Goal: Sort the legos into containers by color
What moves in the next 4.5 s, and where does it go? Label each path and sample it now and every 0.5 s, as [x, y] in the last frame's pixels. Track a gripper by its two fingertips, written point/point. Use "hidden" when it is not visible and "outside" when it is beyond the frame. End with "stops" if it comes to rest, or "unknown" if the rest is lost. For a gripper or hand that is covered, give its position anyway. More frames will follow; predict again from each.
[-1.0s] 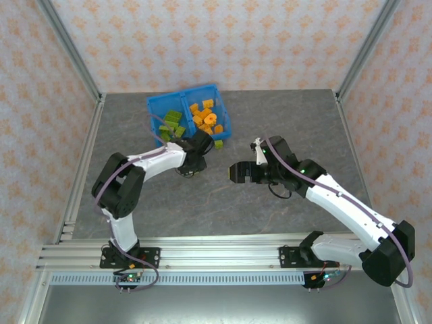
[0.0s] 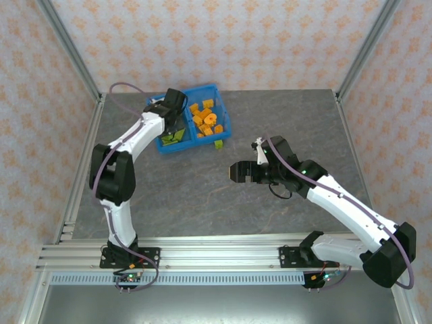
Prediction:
small green lego brick: [219, 144] [219, 144] hidden hidden hidden hidden [184, 138] [180, 139] stops
robot's left gripper: [165, 130]/[176, 125] [213, 143]/[229, 139] [213, 143]/[227, 140] [212, 145]/[222, 144] [211, 139]/[218, 138] [159, 118]/[166, 115] [162, 133]/[176, 128] [132, 138]/[159, 130] [119, 168]/[145, 165] [129, 156]/[153, 154]
robot's right gripper: [232, 172]/[253, 172] [236, 167]/[257, 168] [239, 167]/[260, 168] [239, 167]/[261, 168] [239, 167]/[260, 168] [236, 166]/[258, 168] [239, 165]/[261, 167] [302, 158]/[328, 170] [305, 156]/[327, 166] [300, 148]/[322, 156]

